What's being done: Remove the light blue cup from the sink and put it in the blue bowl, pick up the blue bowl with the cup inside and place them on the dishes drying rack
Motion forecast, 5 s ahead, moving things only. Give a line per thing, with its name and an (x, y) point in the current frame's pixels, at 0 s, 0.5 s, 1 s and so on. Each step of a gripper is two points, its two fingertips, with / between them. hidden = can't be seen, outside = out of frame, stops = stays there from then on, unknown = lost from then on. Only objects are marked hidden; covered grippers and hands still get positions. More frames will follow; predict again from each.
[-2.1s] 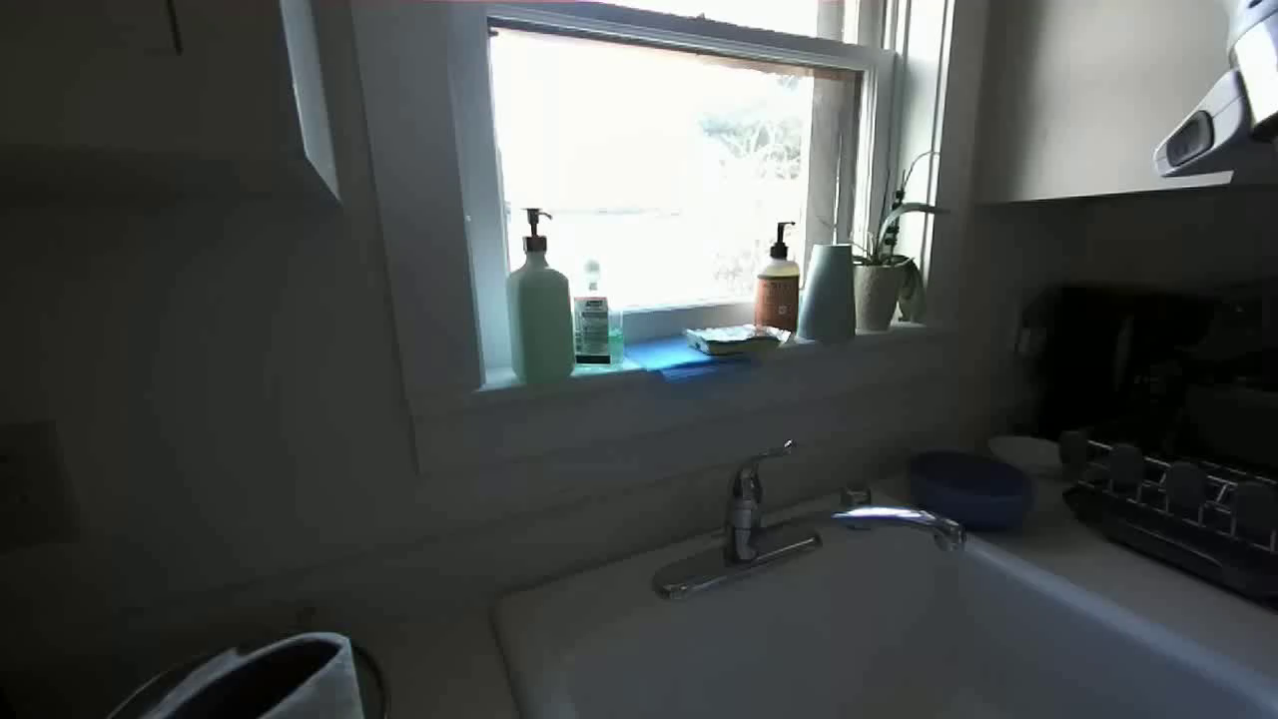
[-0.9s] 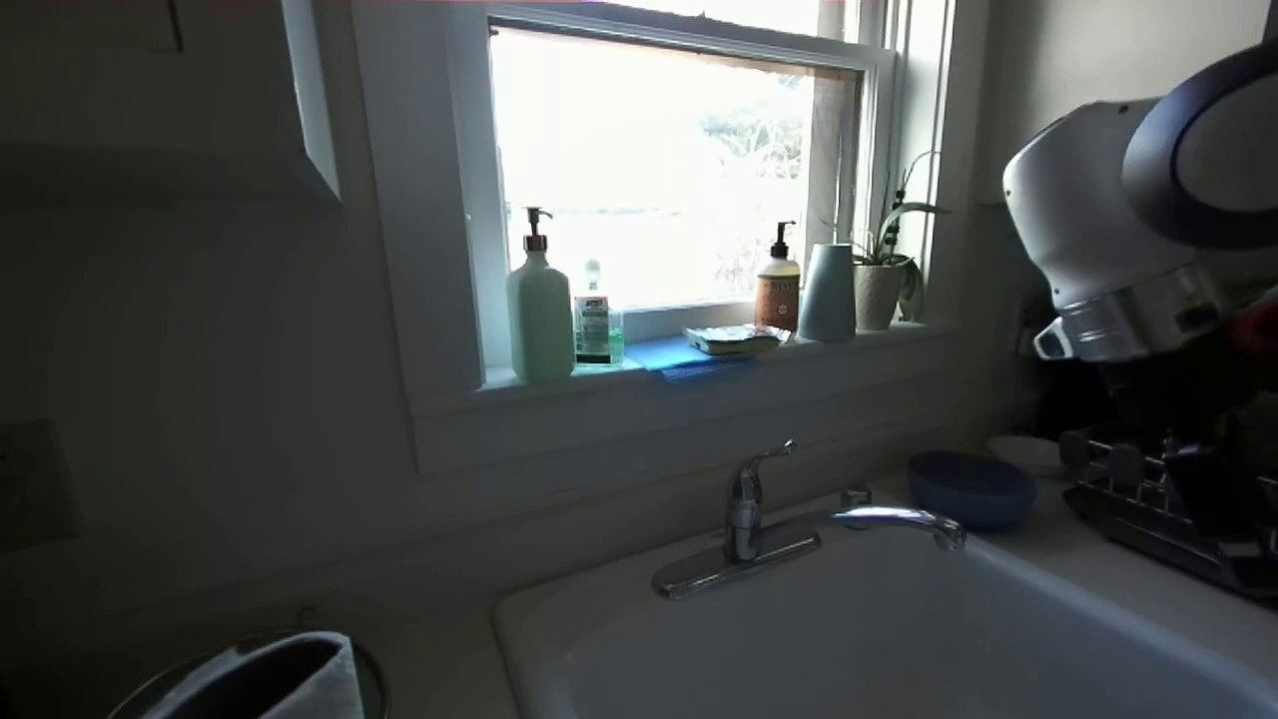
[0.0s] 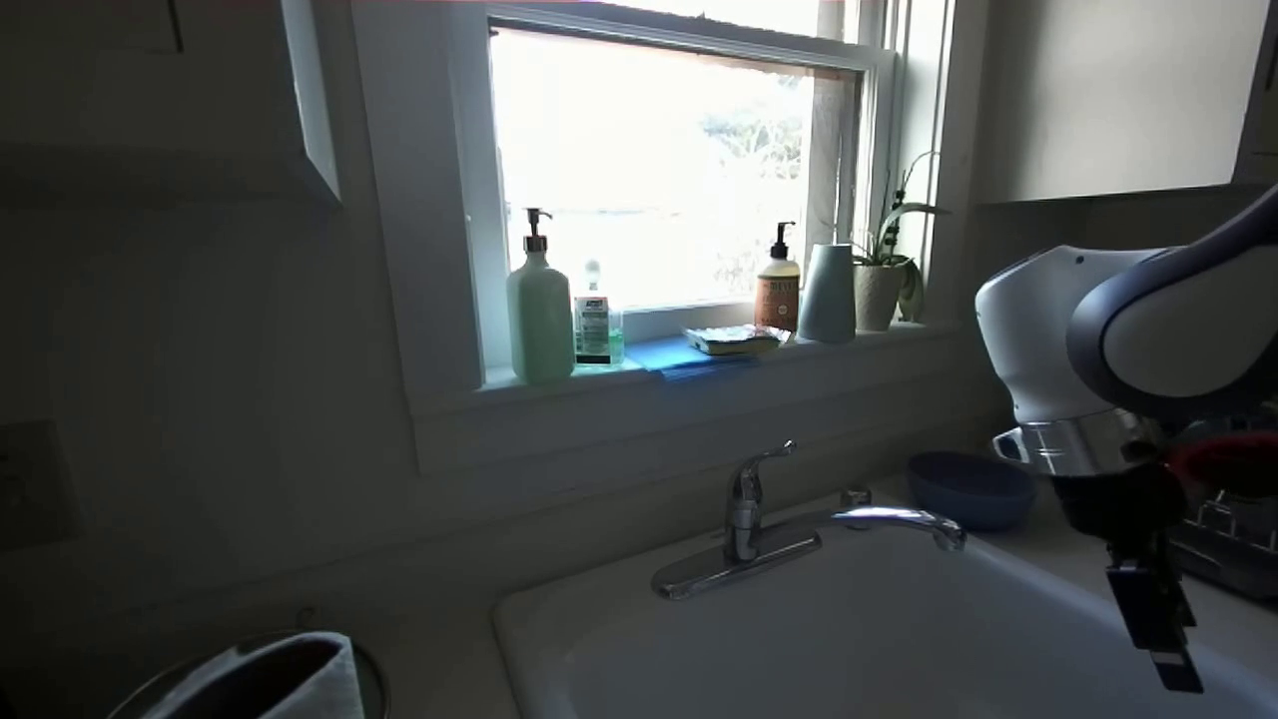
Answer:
light blue cup: hidden hidden hidden hidden hidden hidden (1080, 575) (1055, 528) (1012, 449) (976, 394) (966, 439)
gripper: (1180, 623)/(1184, 683) (1115, 658)/(1129, 717) (1106, 692)/outside outside outside outside (1073, 598)/(1074, 600) (1077, 516)/(1078, 518) (1016, 410)/(1016, 411) (1006, 369)/(1004, 369) (997, 417)/(995, 417)

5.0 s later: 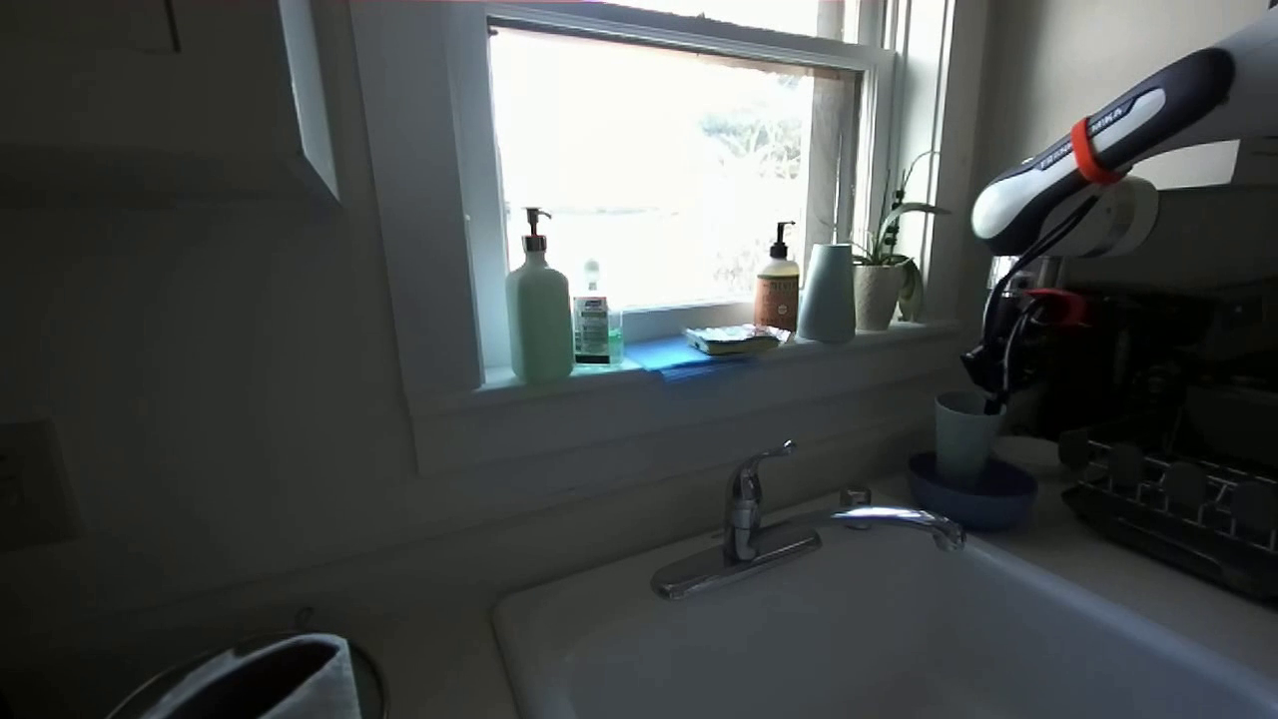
light blue cup: (966, 439) (969, 456) (971, 463) (971, 463) (971, 463) (971, 463) (972, 464) (972, 464) (970, 459) (966, 430) (1001, 380)
blue bowl: (971, 491) (971, 491) (971, 491) (971, 491) (971, 491) (971, 491) (972, 492) (972, 492) (967, 488) (962, 457) (994, 405)
gripper: (997, 417)/(995, 417) (1005, 430)/(992, 430) (1004, 420)/(961, 418) (973, 414)/(926, 413) (987, 480)/(963, 487) (982, 493)/(976, 511) (978, 507)/(977, 520) (972, 507)/(972, 508) (967, 495)/(967, 496) (959, 465)/(959, 466) (977, 406)/(976, 407)

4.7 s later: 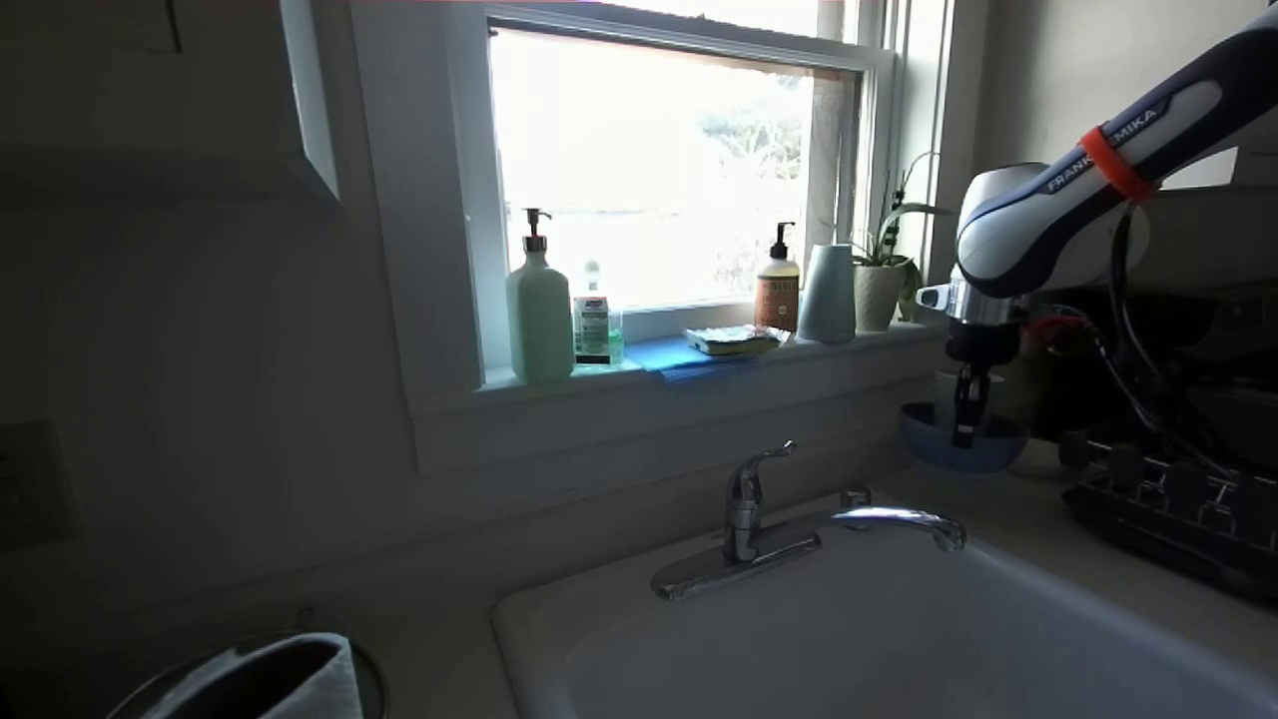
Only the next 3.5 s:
light blue cup: (966, 411) (1031, 351) (1107, 351) (1186, 365) (1205, 397) (1201, 420) stops
blue bowl: (962, 437) (1022, 377) (1094, 378) (1168, 394) (1189, 425) (1185, 448) stops
gripper: (962, 445)/(962, 446) (1002, 376)/(1002, 377) (1096, 359)/(1095, 360) (1153, 382)/(1151, 383) (1149, 426)/(1147, 427) (1141, 440)/(1139, 441) (1139, 433)/(1119, 439) (1109, 393)/(1065, 404)

